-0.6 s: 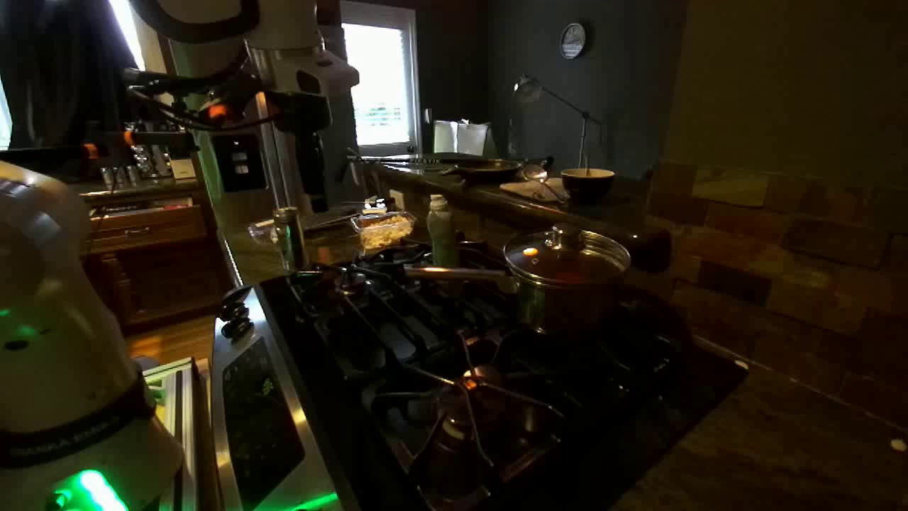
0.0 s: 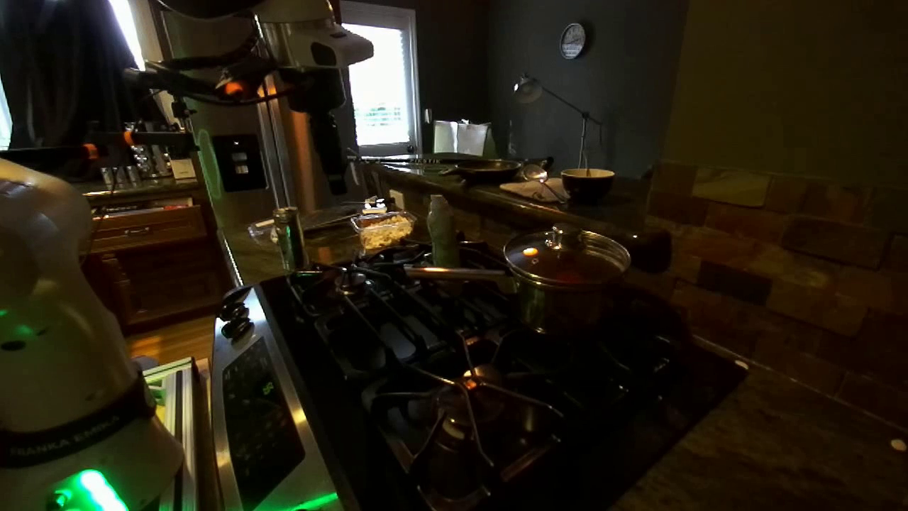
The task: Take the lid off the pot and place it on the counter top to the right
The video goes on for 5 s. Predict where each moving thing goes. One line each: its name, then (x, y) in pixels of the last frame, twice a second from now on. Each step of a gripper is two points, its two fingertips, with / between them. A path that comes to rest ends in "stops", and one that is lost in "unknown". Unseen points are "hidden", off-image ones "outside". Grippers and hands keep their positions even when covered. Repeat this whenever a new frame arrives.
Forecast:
gripper: (342, 194)/(335, 171) (344, 196)/(337, 173) (344, 196)/(337, 173) (404, 157)/(391, 140) (497, 113)/(472, 116) (515, 134)/(492, 135) (540, 194)/(521, 188) (553, 202)/(531, 195) (569, 231)/(542, 217) (573, 244)/(549, 228) (567, 243)/(555, 233)

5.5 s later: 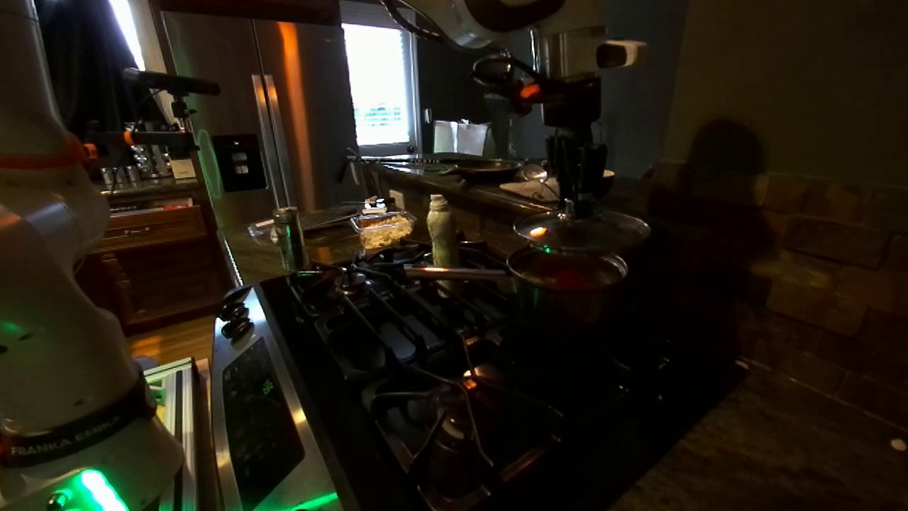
glass pot lid with metal knob: (582, 229) (615, 222) (635, 239) (693, 295) (726, 357) (742, 398) (754, 436) (773, 469) (779, 479) stops
gripper: (583, 215)/(570, 207) (613, 202)/(599, 193) (630, 213)/(618, 201) (701, 272)/(697, 254) (710, 339)/(722, 321) (723, 375)/(738, 356) (727, 416)/(743, 397) (762, 456)/(783, 437) (757, 457)/(780, 441) (740, 448)/(781, 429) (797, 427)/(811, 383)

